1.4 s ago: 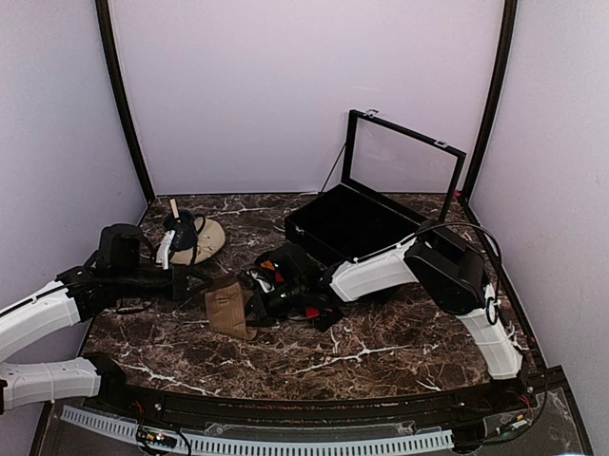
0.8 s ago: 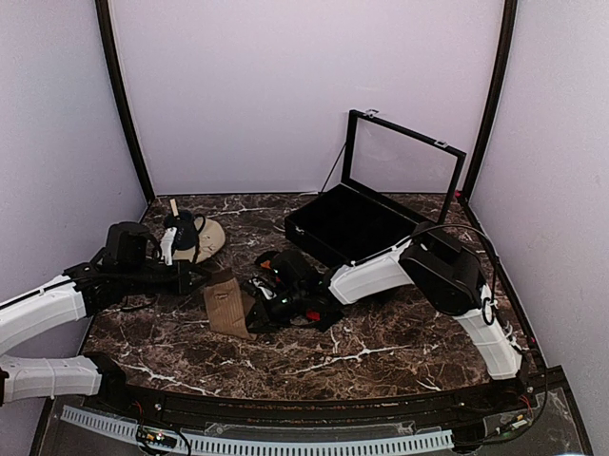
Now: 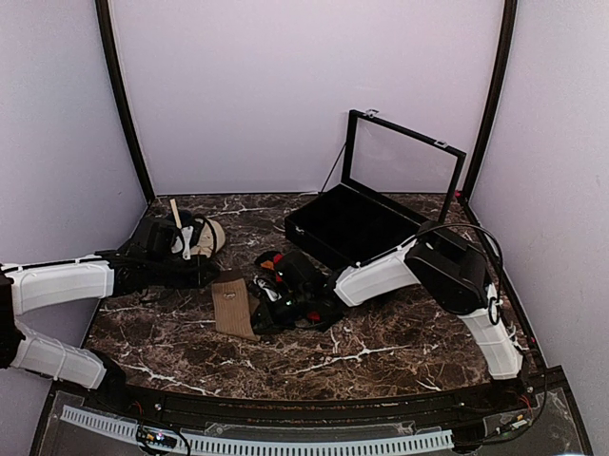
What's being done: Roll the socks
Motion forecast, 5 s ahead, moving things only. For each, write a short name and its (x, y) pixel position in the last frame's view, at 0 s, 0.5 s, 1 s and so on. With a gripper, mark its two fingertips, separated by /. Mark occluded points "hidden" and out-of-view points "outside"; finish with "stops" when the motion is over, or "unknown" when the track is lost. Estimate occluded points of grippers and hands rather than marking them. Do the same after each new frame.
brown ribbed sock: (233, 306) (237, 308) (241, 310) (244, 312) (243, 314) (249, 314) (254, 311) (259, 308) (265, 306) (267, 304) (271, 303)
robot's left gripper: (217, 273)/(218, 273) (221, 284)/(221, 284) (238, 276)/(238, 276) (247, 281)/(248, 281) (239, 289)/(240, 288) (240, 291)/(241, 290) (242, 288)/(243, 288) (244, 287)/(245, 287) (248, 286)/(248, 286) (249, 283)/(250, 283) (263, 276)/(264, 275)
robot's right gripper: (248, 331)/(248, 332) (250, 330)/(250, 330) (250, 330)/(251, 330) (251, 331)/(251, 331) (251, 331)/(252, 331) (254, 328)/(260, 327) (262, 326)/(270, 324) (263, 326)/(279, 322) (270, 324)/(288, 320) (274, 325)/(292, 321) (277, 328)/(294, 323)

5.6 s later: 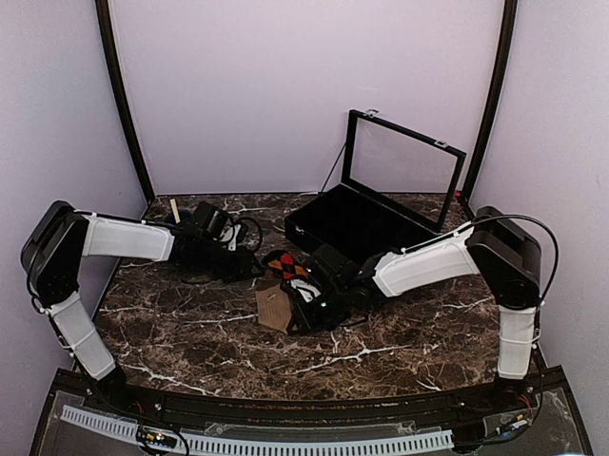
brown ribbed sock: (274, 305) (265, 316) (261, 320) (262, 321) (263, 322) stops
robot's left gripper: (252, 276)/(264, 273) (238, 285)/(251, 282) (223, 327)/(235, 323) (229, 338)/(241, 335) (244, 332)/(256, 333) (251, 332)/(263, 334) (257, 330)/(264, 331) (252, 335)/(255, 336) (252, 343)/(252, 343) (249, 345)/(249, 345) (253, 349)/(254, 349)
robot's right gripper: (288, 332)/(291, 331) (270, 340)/(272, 339) (268, 350)/(272, 350) (268, 352)/(274, 352) (269, 353)/(275, 353) (270, 354)/(275, 354) (270, 354)/(276, 354) (270, 354)/(276, 354) (270, 355)/(278, 354) (278, 351)/(287, 349) (285, 349)/(295, 346)

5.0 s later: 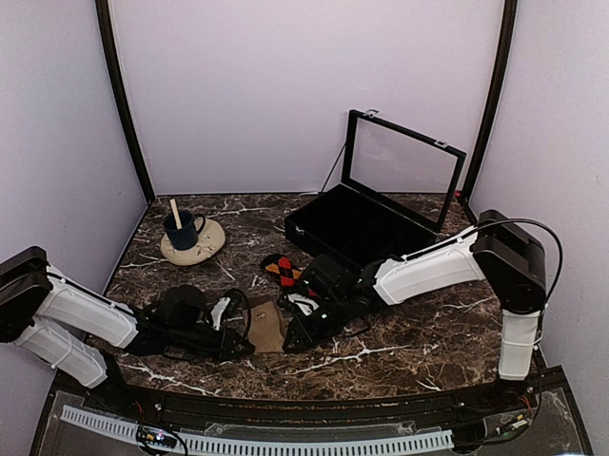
brown ribbed sock: (265, 325) (269, 324) (270, 324) (270, 323) (268, 323) (254, 333) (240, 343) (233, 347) stops
robot's left gripper: (253, 349)/(254, 349) (259, 346)/(259, 346) (258, 345)/(259, 345) (259, 343)/(259, 343) (248, 335)/(256, 336) (234, 324)/(239, 325) (214, 330)/(218, 330) (211, 329)/(217, 329) (210, 328)/(220, 327) (204, 336)/(213, 334) (201, 341)/(210, 338)
robot's right gripper: (285, 349)/(295, 346) (284, 336)/(295, 332) (270, 306)/(273, 305) (262, 320)/(263, 321) (267, 321)/(267, 321) (244, 345)/(245, 345) (225, 340)/(228, 341) (220, 327)/(231, 327) (235, 361)/(249, 347) (235, 392)/(244, 367) (238, 389)/(240, 362)

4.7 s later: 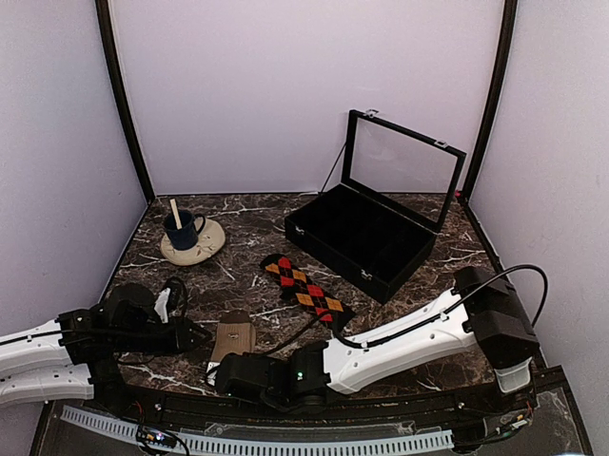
robot's left gripper: (202, 339)/(211, 336) (201, 341)/(210, 337) (201, 341)/(210, 337) (200, 342)/(209, 338) (200, 341)/(210, 338) (203, 342)/(213, 339) (209, 340)/(217, 339) (216, 348)/(222, 349) (223, 352)/(232, 355) (233, 347)/(242, 352) (240, 347)/(247, 352)
robot's right gripper: (238, 390)/(244, 364) (239, 389)/(240, 363) (242, 385)/(242, 363) (245, 378)/(245, 376) (248, 376)/(248, 375) (249, 365)/(249, 365) (243, 369)/(243, 369) (243, 359)/(243, 359) (241, 363)/(241, 363) (243, 364)/(243, 364) (247, 363)/(247, 363)

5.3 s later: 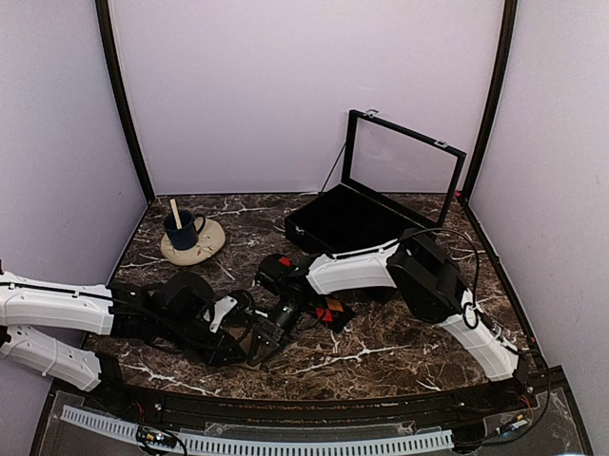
robot's left gripper: (239, 354)/(246, 359) (240, 363)/(247, 368) (246, 366)/(250, 369) (254, 369)/(254, 370) (250, 372)/(250, 373) (243, 371)/(243, 371) (235, 365)/(235, 365) (235, 372)/(235, 372) (229, 379)/(230, 379) stops
robot's right gripper: (251, 364)/(252, 364) (254, 365)/(254, 365) (256, 366)/(256, 366) (265, 367)/(265, 367) (261, 362)/(265, 362) (267, 352)/(272, 351) (277, 331)/(282, 326) (257, 357)/(259, 346) (251, 376)/(252, 355) (244, 387)/(241, 363) (242, 389)/(239, 369)

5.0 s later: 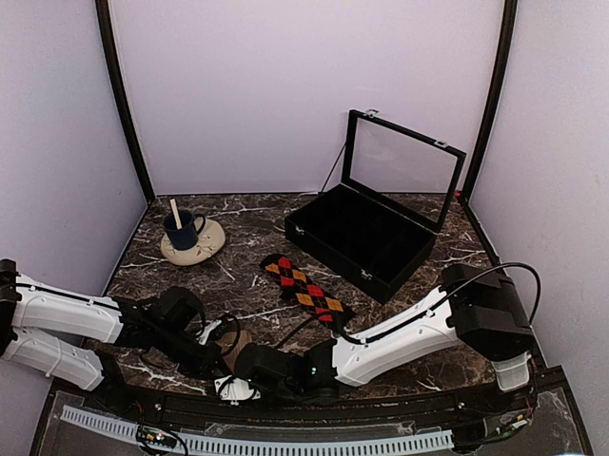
brown ribbed sock: (235, 351) (235, 353) (235, 355) (235, 353) (230, 361) (242, 348) (248, 341) (250, 341) (255, 337) (260, 338) (266, 339)
robot's left gripper: (232, 379)/(232, 379) (231, 379)/(231, 379) (230, 377)/(230, 377) (222, 366)/(233, 364) (214, 348)/(227, 346) (217, 341)/(228, 339) (228, 346)/(238, 348) (242, 342)/(252, 350) (248, 351)/(256, 360) (253, 356)/(259, 366) (259, 364)/(261, 366)
robot's right gripper: (242, 389)/(239, 370) (241, 380)/(239, 364) (243, 377)/(242, 371) (244, 375)/(244, 373) (246, 381)/(246, 381) (257, 367)/(257, 367) (261, 361)/(261, 361) (261, 360)/(262, 361) (266, 358)/(267, 358) (271, 359)/(272, 359) (276, 359)/(276, 360)

